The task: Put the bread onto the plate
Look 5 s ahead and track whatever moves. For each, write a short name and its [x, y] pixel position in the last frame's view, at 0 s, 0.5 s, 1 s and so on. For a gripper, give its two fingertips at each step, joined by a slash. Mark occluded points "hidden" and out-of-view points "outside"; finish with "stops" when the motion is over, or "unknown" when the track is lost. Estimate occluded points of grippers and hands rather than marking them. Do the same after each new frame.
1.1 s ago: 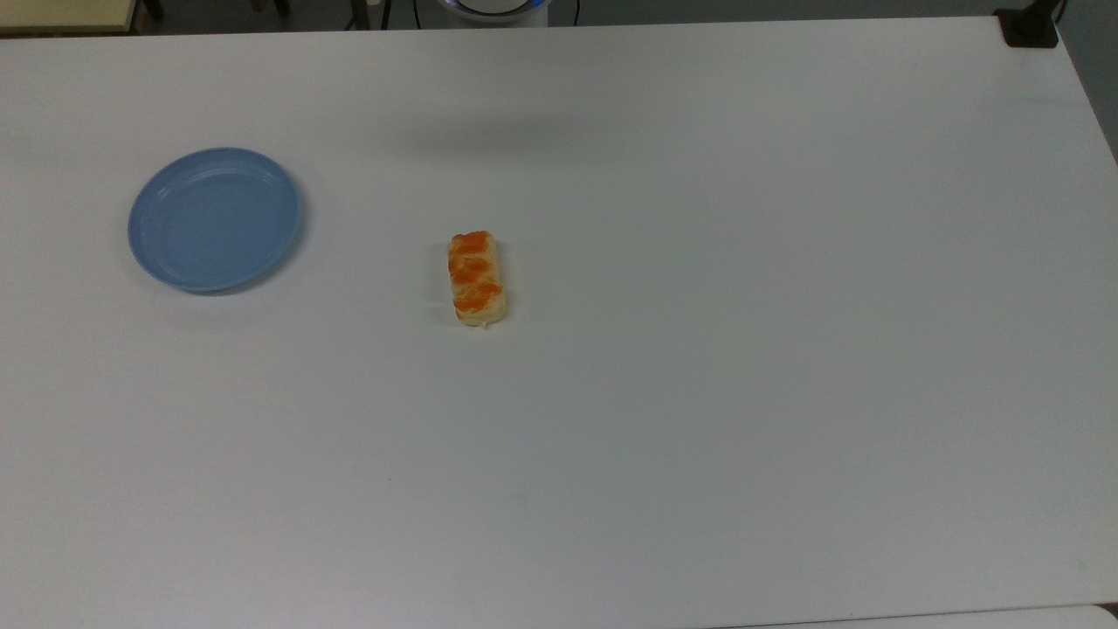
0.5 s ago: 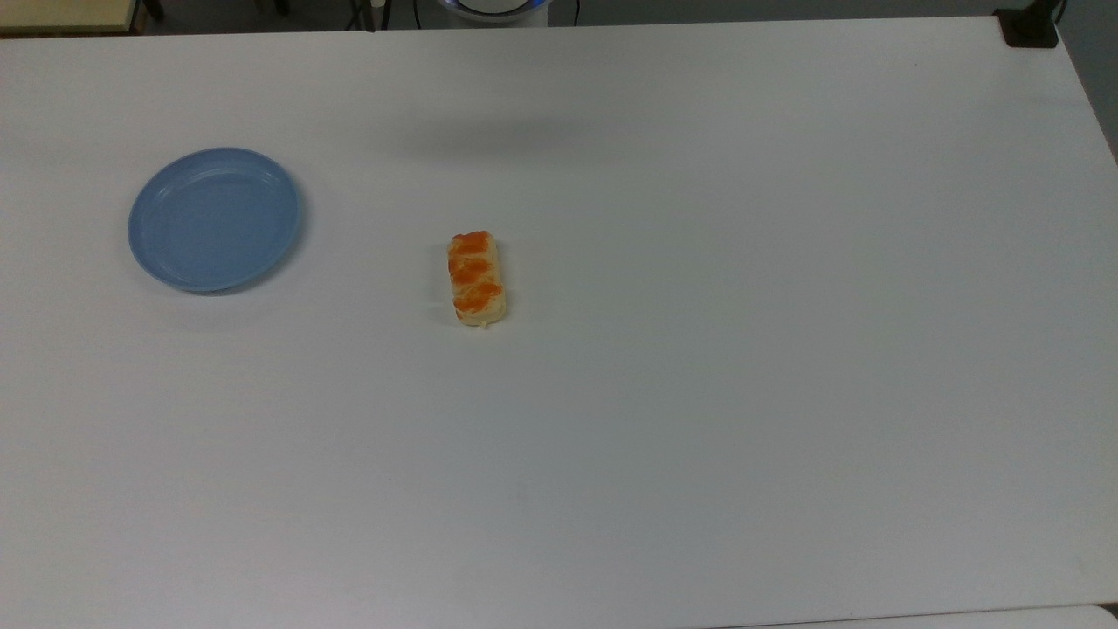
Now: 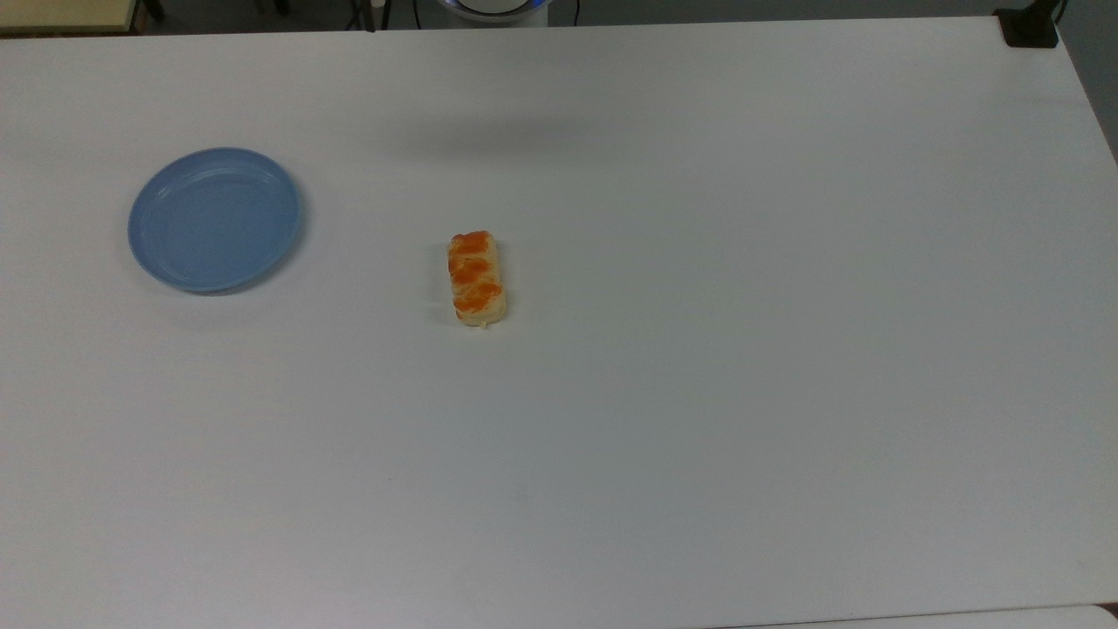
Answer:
golden bread roll: [477, 278] [477, 278] [477, 278] [477, 278] [477, 278] [477, 278] [477, 278] [477, 278] [477, 278] [477, 278] [400, 249]
gripper: [273, 9]/[372, 26] [272, 9]/[372, 26] [272, 9]/[372, 26] [272, 10]/[372, 25] [273, 21]/[375, 29] [266, 30]/[368, 26] [309, 79]/[401, 68] [384, 152]/[469, 147] [436, 228]/[514, 230] [445, 263]/[516, 267] [466, 273]/[486, 275]

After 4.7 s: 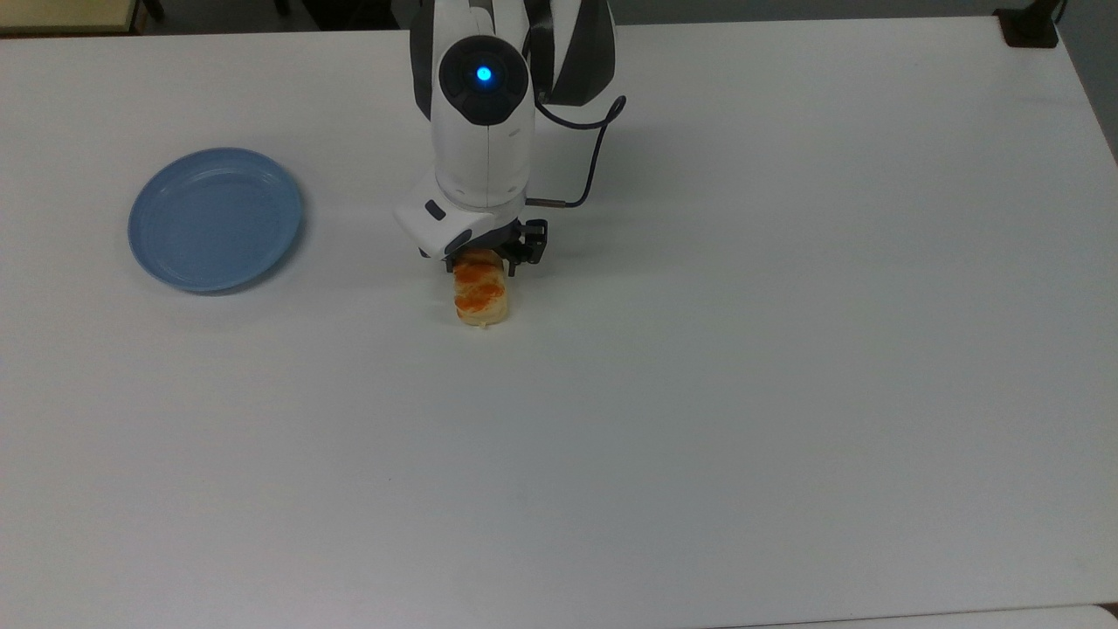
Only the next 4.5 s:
golden bread roll: [480, 278] [353, 232] [229, 189] [196, 207] [206, 218] stops
gripper: [452, 268]/[510, 272] [431, 252]/[451, 255] [232, 175]/[254, 178] [187, 197]/[208, 196] [181, 207]/[225, 205] [156, 202]/[234, 200] [133, 74]/[219, 87] outside/[321, 18] [250, 9]/[349, 16] [266, 16]/[368, 22]

